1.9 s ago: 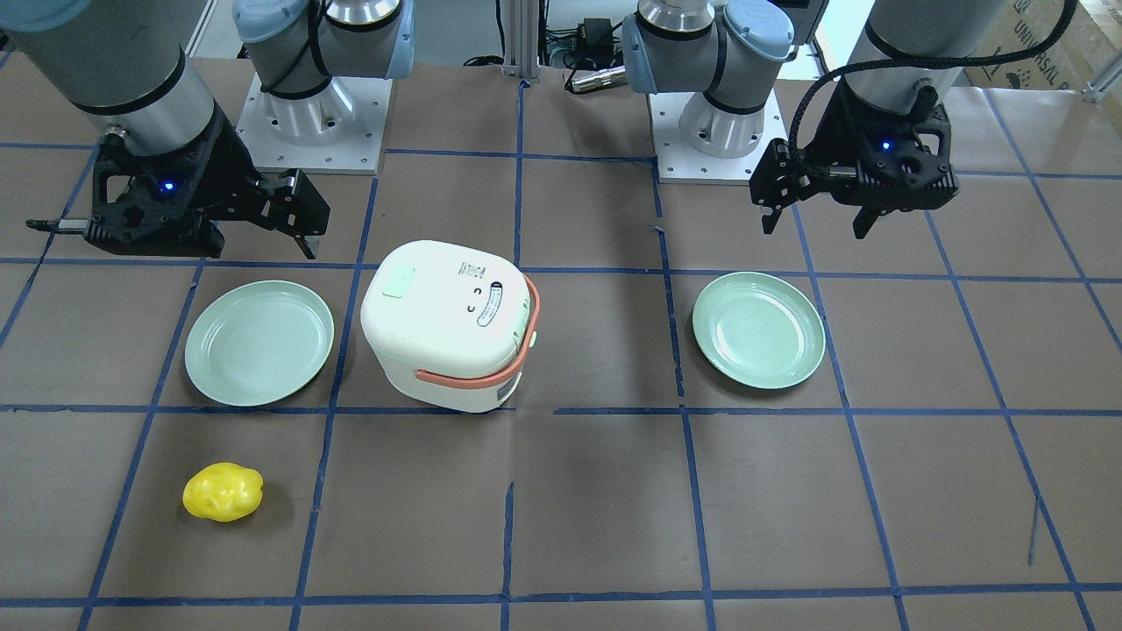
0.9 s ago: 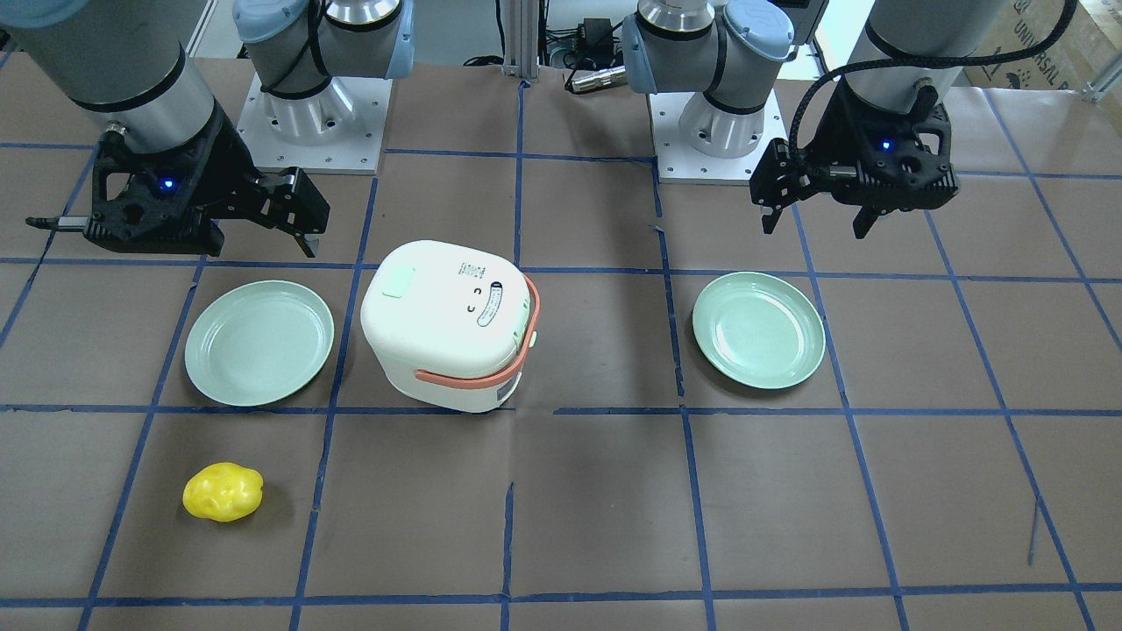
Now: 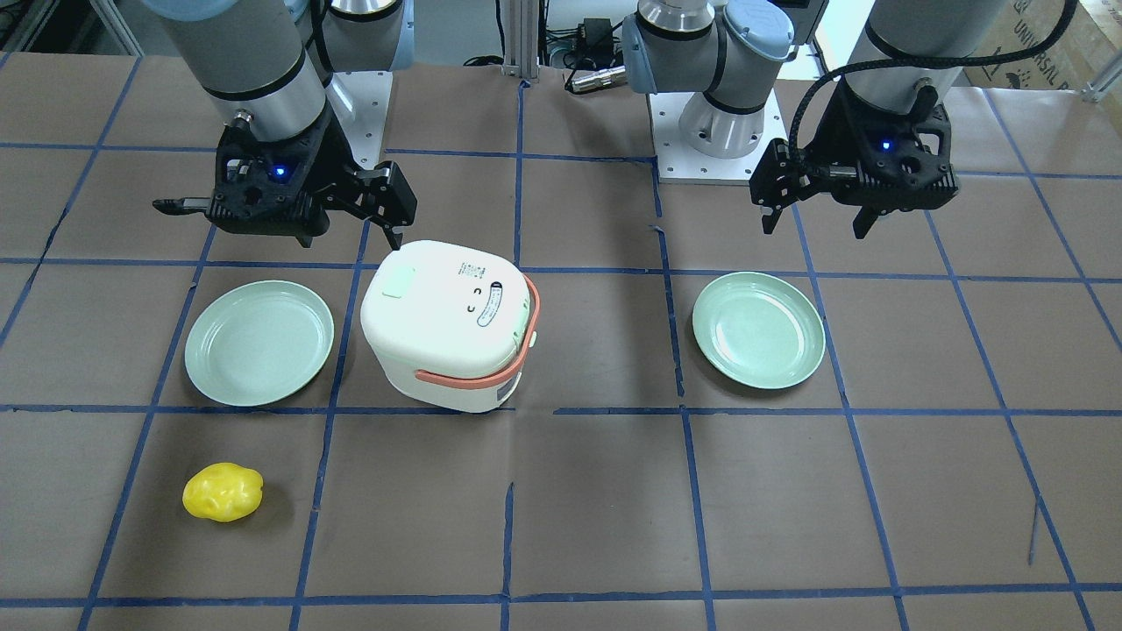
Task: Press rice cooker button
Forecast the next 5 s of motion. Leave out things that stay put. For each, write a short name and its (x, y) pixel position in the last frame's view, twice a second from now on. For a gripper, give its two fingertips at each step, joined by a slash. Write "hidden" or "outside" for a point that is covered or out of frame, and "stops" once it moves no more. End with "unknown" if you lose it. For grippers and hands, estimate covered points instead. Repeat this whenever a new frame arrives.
robot's right gripper: (393, 242)/(312, 241) (398, 264)/(341, 265) (384, 265)/(377, 265) (387, 262)/(380, 262) (376, 262)/(364, 262) (350, 280)/(287, 279) (318, 278)/(226, 274) (339, 268)/(250, 266) (408, 260)/(326, 258) (402, 261)/(363, 260) (398, 255)/(391, 255)

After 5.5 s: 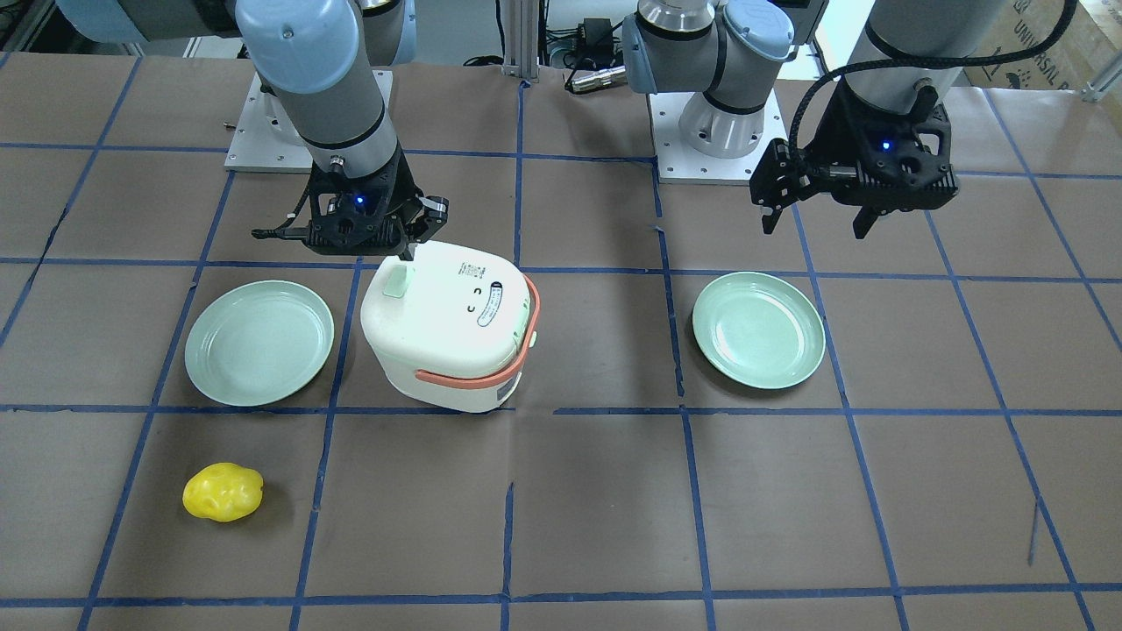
robot's right gripper: (407, 253)/(403, 253) (403, 261)/(399, 261) (403, 269)/(399, 269) (403, 270)/(398, 270) (401, 271)/(397, 271) (401, 271)/(397, 271) (402, 271)/(398, 271) (402, 271)/(398, 271) (400, 271)/(396, 272) (386, 272)/(372, 272) (353, 283)/(298, 282)

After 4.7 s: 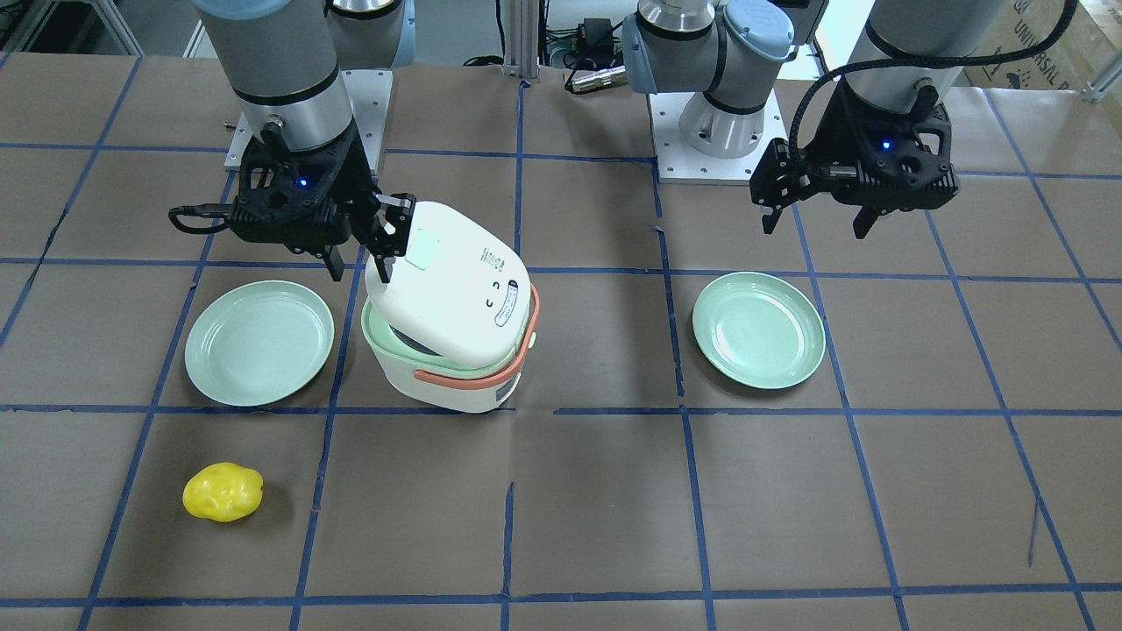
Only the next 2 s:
robot's right gripper: (383, 275)/(346, 275) (334, 287)/(270, 288) (334, 267)/(244, 268) (335, 241)/(246, 241) (338, 241)/(251, 241)

